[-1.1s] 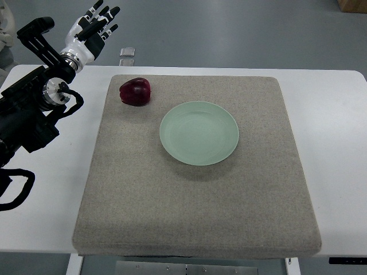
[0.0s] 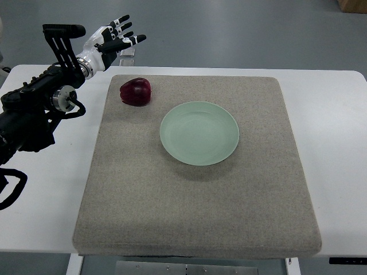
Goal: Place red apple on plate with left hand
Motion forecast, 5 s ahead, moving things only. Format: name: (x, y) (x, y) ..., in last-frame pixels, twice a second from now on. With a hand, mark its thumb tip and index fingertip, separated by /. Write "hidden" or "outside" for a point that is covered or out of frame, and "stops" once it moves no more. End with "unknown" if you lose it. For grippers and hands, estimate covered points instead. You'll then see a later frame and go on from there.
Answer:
dark red apple: (135, 92) (135, 92) (135, 92) (135, 92) (135, 92) (135, 92) (139, 90) (159, 92) (200, 110) (203, 121) (201, 125)
black and white robot hand: (144, 37)/(128, 17) (150, 73)/(150, 40) (147, 98)/(160, 59) (133, 103)/(150, 67) (139, 108)/(154, 70) (139, 107)/(153, 75) (143, 102)/(155, 80) (163, 106)/(176, 82) (201, 125)/(218, 101) (203, 137)/(222, 113) (199, 141)/(221, 113)

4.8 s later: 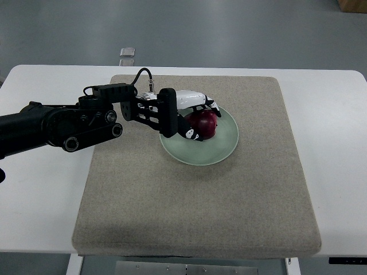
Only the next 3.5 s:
black and white robot hand: (201, 140)/(220, 116) (197, 144)/(223, 108) (186, 132)/(209, 94) (154, 95)/(164, 54) (144, 58)/(139, 28) (133, 21)/(114, 2) (129, 18)/(112, 3) (126, 17)/(110, 3)

